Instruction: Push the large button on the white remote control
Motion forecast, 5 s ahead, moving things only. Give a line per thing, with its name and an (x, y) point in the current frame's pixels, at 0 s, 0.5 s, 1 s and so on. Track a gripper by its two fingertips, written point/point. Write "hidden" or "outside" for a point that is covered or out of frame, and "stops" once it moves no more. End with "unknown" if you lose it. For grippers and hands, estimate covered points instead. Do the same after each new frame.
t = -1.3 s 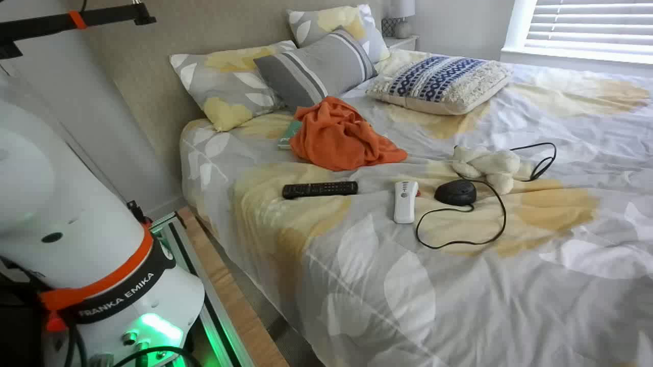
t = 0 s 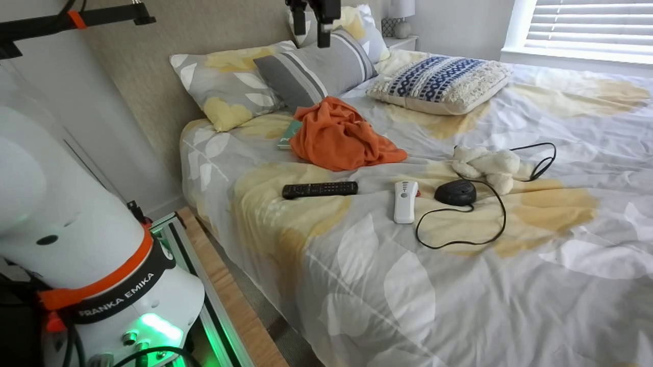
gripper: (324, 46)/(301, 35) (372, 102)/(345, 86) (384, 119)/(358, 102) (379, 129)/(354, 112) (381, 164)/(367, 154) (387, 179)/(387, 179) (395, 191)/(394, 191) (396, 194)/(396, 194) stops

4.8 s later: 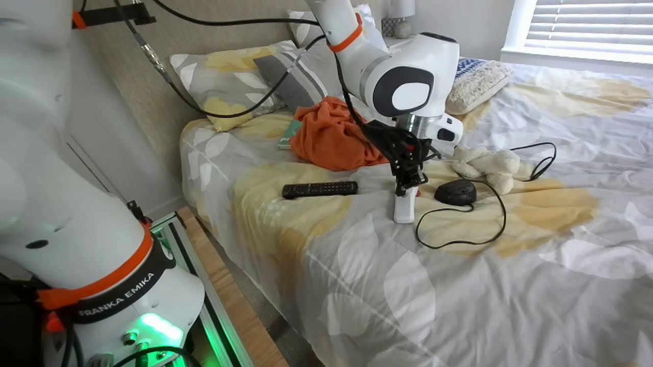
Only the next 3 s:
gripper: (400, 195)/(400, 195) (401, 197)/(400, 197) (400, 201)/(400, 201) (403, 202)/(403, 202) (408, 179)/(407, 179) (404, 157)/(394, 152) (405, 97)/(376, 95)

